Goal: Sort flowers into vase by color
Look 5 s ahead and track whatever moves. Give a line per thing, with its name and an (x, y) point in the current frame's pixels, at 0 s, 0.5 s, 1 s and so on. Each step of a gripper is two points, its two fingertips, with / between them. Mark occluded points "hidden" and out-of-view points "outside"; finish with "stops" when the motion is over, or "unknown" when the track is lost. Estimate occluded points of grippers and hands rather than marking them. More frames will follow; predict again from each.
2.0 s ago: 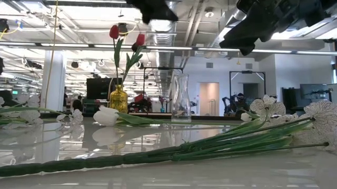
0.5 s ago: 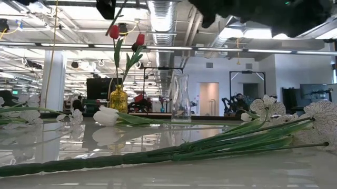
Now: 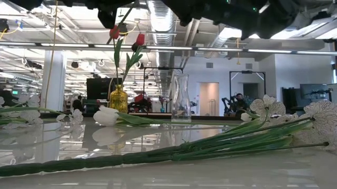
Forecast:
dark red rosebud with stem: (129, 12) (131, 14) (131, 15) (135, 24) (138, 34) (141, 43) (139, 41) (133, 25) (126, 14) (114, 17) (112, 41)
robot's left gripper: outside outside outside (143, 14)/(141, 4) (158, 27)/(157, 16) (156, 29)/(154, 19) (155, 26)/(155, 25) (148, 8)/(148, 8) outside (113, 5)/(113, 5) (118, 49)/(118, 49)
robot's right gripper: outside outside outside (150, 0)/(150, 0) (148, 3)/(148, 3) (148, 11)/(148, 11) (149, 8)/(148, 13) (181, 22)/(174, 32) (196, 46)/(188, 53) (197, 47)/(190, 54) (204, 48)/(196, 56)

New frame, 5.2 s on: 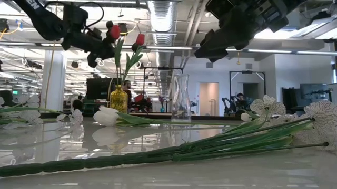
dark red rosebud with stem: (114, 50) (115, 52) (116, 54) (118, 54) (118, 60) (116, 63) (114, 66) (118, 75) stops
taller red tulip: (117, 57) (119, 57) (120, 57) (121, 57) (121, 57) (120, 57) (119, 57) (124, 58) stops
robot's left gripper: (120, 54)/(120, 54) (119, 53)/(119, 53) (120, 56)/(120, 56) (123, 54)/(123, 54) (123, 62)/(123, 62) (119, 70)/(119, 70) (118, 74)/(118, 73) (118, 78)/(121, 75) (116, 72)/(120, 69) (106, 75)/(110, 71) (111, 71)/(112, 66)
robot's right gripper: (206, 47)/(197, 55) (202, 51)/(194, 58) (201, 51)/(194, 59) (201, 52)/(193, 59) (201, 53)/(194, 60) (196, 58)/(190, 63) (195, 61)/(190, 66) (198, 65)/(192, 70) (200, 68)/(195, 73) (200, 68)/(194, 72) (203, 60)/(196, 66)

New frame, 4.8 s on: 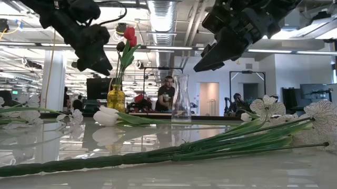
white veined flower bunch: (232, 141) (232, 141) (232, 141) (232, 141) (232, 141) (232, 139) (233, 132) (234, 125) hidden hidden hidden
robot's left gripper: (110, 74)/(112, 69) (119, 64)/(117, 57) (108, 46)/(101, 34) (109, 56)/(102, 44) (133, 28)/(116, 5) (195, 97)/(195, 84) (192, 149)/(201, 157) (163, 173)/(163, 173) (182, 51)/(182, 51) outside outside
robot's right gripper: (201, 64)/(195, 70) (205, 47)/(196, 55) (177, 62)/(173, 67) (171, 43)/(167, 54) outside outside outside outside outside outside (182, 4)/(178, 17)

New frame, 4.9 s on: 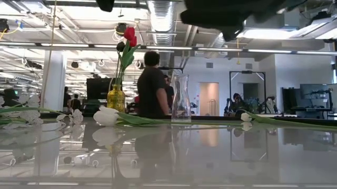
white veined flower bunch: hidden hidden hidden hidden hidden hidden (197, 22) (190, 35) (188, 53) (187, 59) (187, 62)
robot's left gripper: outside outside outside outside outside (130, 1)/outside (130, 14)/outside (129, 18)/(128, 3) (129, 19)/(129, 4) (121, 34)/(119, 18) (76, 69)/(74, 53)
robot's right gripper: (190, 5)/(185, 19) outside outside outside outside (189, 2)/(189, 2) (192, 25)/(192, 25) (184, 45)/(184, 45) (188, 48)/(191, 52) (199, 45)/(203, 53) (216, 31)/(214, 48)

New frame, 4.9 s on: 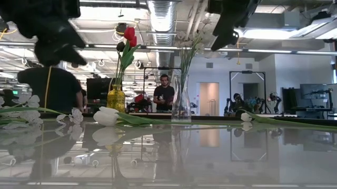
white blossom bunch: (24, 114) (24, 114) (24, 114) (24, 114) (32, 115) (63, 101) (96, 36) (126, 8) (146, 7) (158, 5) (168, 9)
white tulip: (140, 120) (140, 120) (140, 120) (140, 120) (140, 120) (146, 120) (150, 120) stops
robot's left gripper: (88, 61)/(86, 46) (10, 86)/(7, 67) outside outside outside (27, 106)/(27, 106) (97, 42)/(97, 42) (116, 4)/(116, 4) outside outside (170, 2)/(170, 2)
robot's right gripper: (214, 35)/(213, 50) (236, 7)/(224, 33) outside/(237, 21) outside/(247, 18) outside/(245, 19) outside/(255, 13) outside/(271, 7) (301, 29)/(268, 50) (289, 44)/(260, 60) (265, 53)/(241, 63) (231, 62)/(220, 67)

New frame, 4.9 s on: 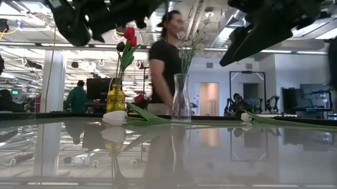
white blossom bunch: (166, 8) (175, 16) (183, 24) (187, 34) (186, 46) (185, 54) stops
small white bud with stem: (276, 121) (276, 121) (276, 121) (276, 121) (276, 121) (276, 121) (276, 121) (276, 121) (275, 118) (267, 105) (257, 82)
robot's left gripper: outside (185, 18)/(185, 18) (187, 30)/(187, 30) (187, 38)/(187, 38) (184, 47)/(186, 44) (183, 51)/(185, 48) (164, 48)/(166, 44) (149, 58)/(151, 55) (144, 60)/(146, 58) (146, 57)/(148, 54) (149, 48)/(150, 42)
robot's right gripper: (235, 60)/(222, 65) (231, 72)/(221, 73) (234, 74)/(222, 75) (236, 73)/(224, 75) (238, 73)/(225, 76) (252, 83)/(237, 83) (255, 85)/(249, 86) (254, 106)/(263, 103) (265, 124)/(273, 120) (269, 121)/(269, 121) (242, 76)/(242, 77)

